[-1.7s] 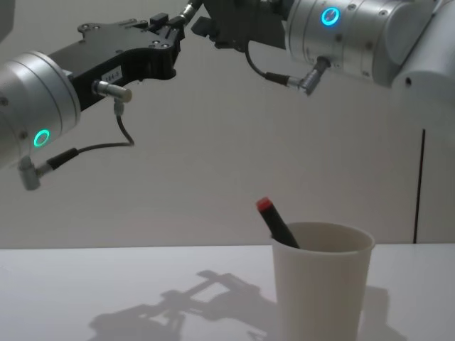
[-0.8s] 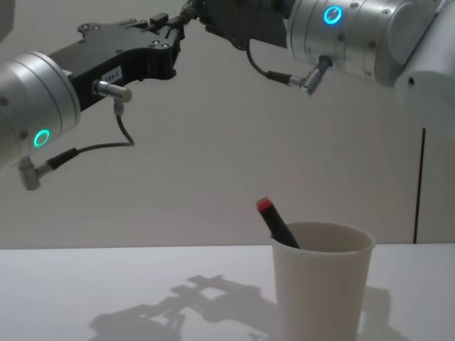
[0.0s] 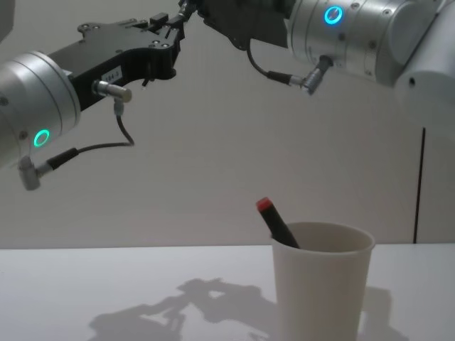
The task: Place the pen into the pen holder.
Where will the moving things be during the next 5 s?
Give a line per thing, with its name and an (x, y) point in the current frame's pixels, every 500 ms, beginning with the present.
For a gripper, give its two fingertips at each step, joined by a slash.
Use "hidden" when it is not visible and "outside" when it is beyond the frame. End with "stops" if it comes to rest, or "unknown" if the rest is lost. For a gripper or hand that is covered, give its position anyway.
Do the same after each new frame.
black ballpoint pen: (172, 32) (172, 32) (172, 33) (195, 26) (233, 16) (272, 5) (296, 2) (317, 2) (326, 23) (326, 60) (326, 96)
left gripper: (164, 18)/(180, 23) (157, 17)/(189, 25) (149, 16)/(198, 27) (144, 15)/(204, 28) (141, 15)/(206, 30) (138, 15)/(209, 31) stops
right gripper: (184, 6)/(191, 0) (184, 6)/(191, 0) (184, 6)/(191, 0) outside outside outside outside outside outside outside (294, 82)/(302, 78)

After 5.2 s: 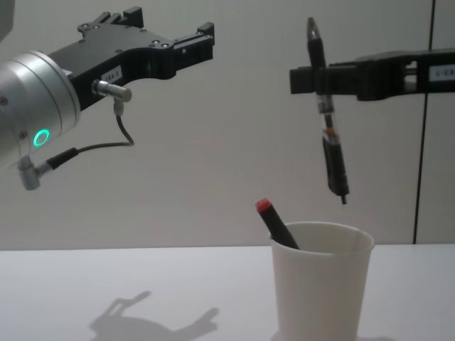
black ballpoint pen: (326, 111) (306, 123) (302, 165) (306, 234) hidden hidden hidden hidden hidden hidden hidden
left gripper: (137, 15)/(210, 31) (137, 15)/(210, 31) (137, 15)/(210, 31) (137, 15)/(210, 31) (137, 15)/(210, 31) (137, 15)/(210, 31) (137, 15)/(210, 31) (141, 37)/(213, 55) (151, 93)/(220, 113) (161, 149)/(227, 172) (161, 150)/(227, 173)
right gripper: (294, 82)/(302, 78) (273, 93)/(282, 90) (266, 118)/(277, 114) (263, 132)/(279, 125) (257, 141)/(285, 130) (264, 114)/(302, 101) (299, 51)/(342, 43) (342, 24)/(388, 17) (377, 25)/(422, 19) (412, 26)/(454, 21) (400, 87)/(409, 90)

